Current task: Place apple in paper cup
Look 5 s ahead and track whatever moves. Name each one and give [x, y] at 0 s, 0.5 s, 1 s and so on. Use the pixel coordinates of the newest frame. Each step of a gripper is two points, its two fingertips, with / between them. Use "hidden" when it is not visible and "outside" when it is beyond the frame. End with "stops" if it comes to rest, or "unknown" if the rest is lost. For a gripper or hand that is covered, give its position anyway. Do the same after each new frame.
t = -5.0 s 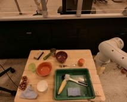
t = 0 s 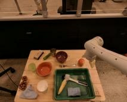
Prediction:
robot gripper: [82, 57]/[92, 67] [82, 58]/[92, 67] [81, 58]/[92, 68] [81, 59]/[91, 68] [80, 59]/[91, 68] [80, 59]/[90, 68] [80, 60]/[90, 68] [79, 60]/[90, 68] [79, 61]/[89, 68] [78, 61]/[89, 68] [78, 61]/[89, 68]

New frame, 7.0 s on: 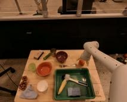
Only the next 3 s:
robot gripper: [77, 60]/[88, 66] [77, 60]/[89, 65] [77, 61]/[89, 65] [76, 60]/[88, 65] [77, 60]/[87, 65] [77, 61]/[86, 65] [78, 61]/[84, 65]

